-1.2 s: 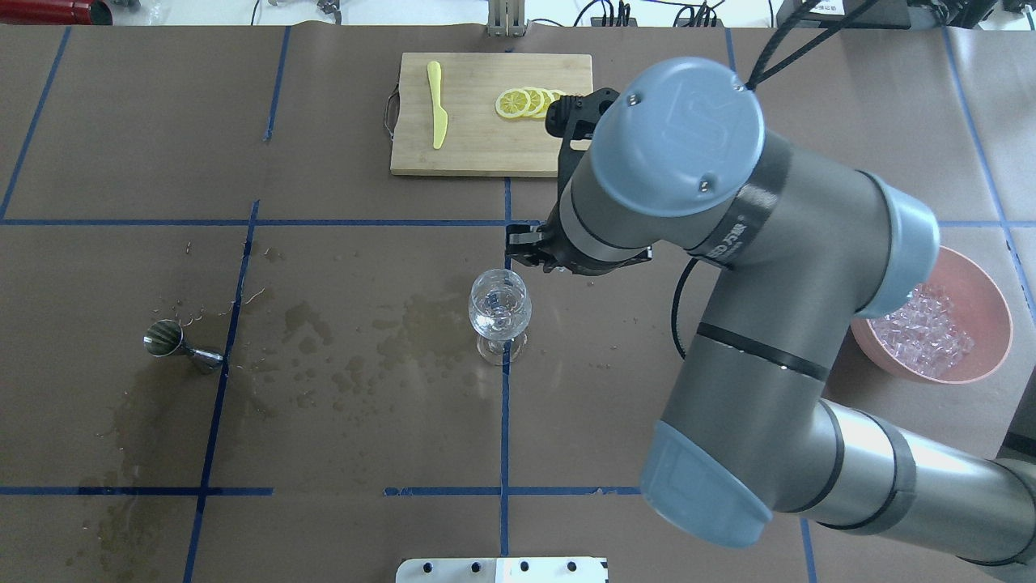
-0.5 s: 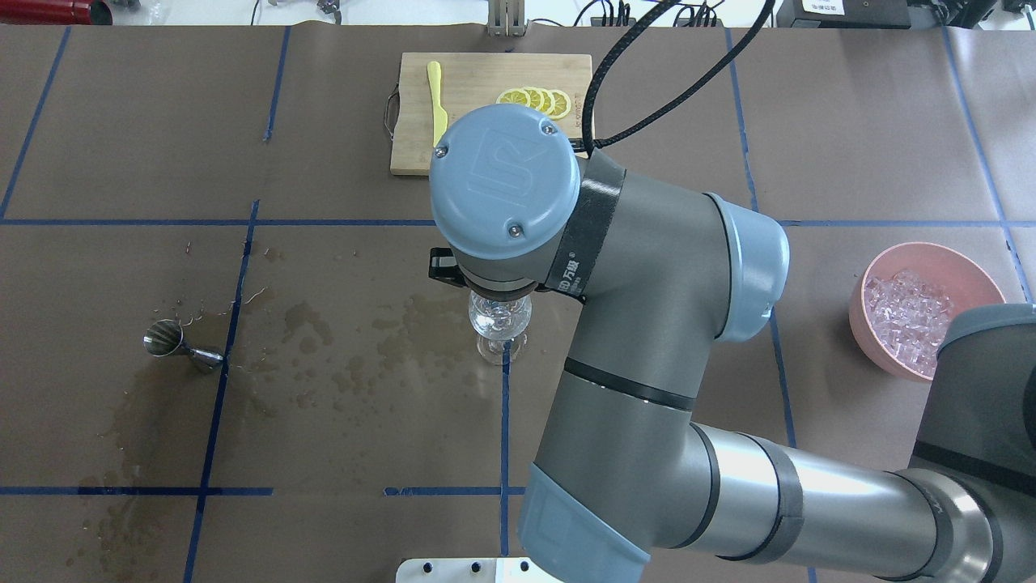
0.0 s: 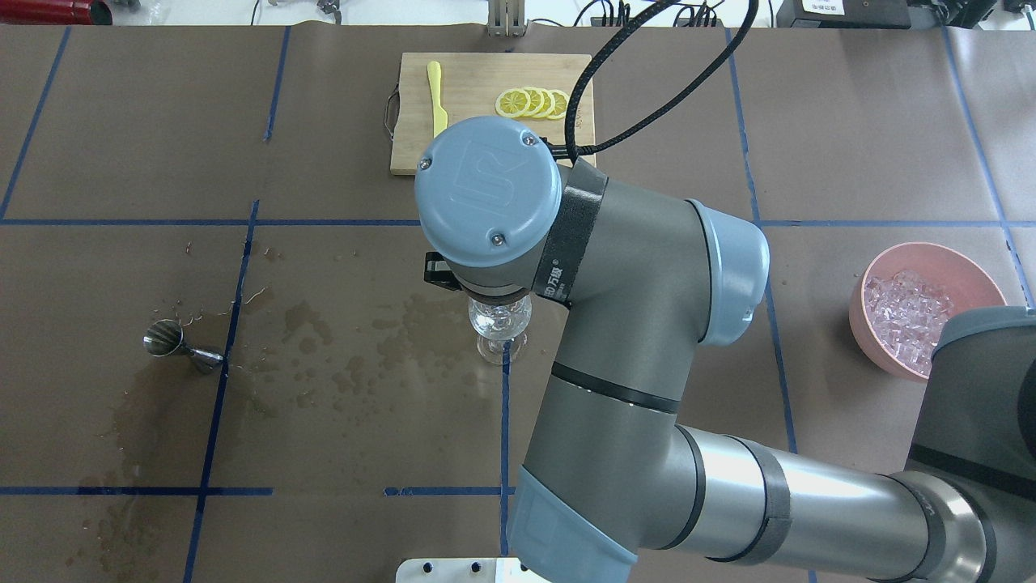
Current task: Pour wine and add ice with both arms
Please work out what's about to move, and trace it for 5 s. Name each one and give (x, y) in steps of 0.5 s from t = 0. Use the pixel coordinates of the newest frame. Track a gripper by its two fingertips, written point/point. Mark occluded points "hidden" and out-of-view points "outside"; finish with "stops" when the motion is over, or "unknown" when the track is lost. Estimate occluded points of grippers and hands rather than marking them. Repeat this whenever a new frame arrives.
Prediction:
robot's right gripper: (484, 287)/(517, 289) (457, 286)/(537, 289) (518, 248)/(599, 248) (688, 191)/(764, 177) (899, 164)/(966, 142) outside outside outside outside outside outside

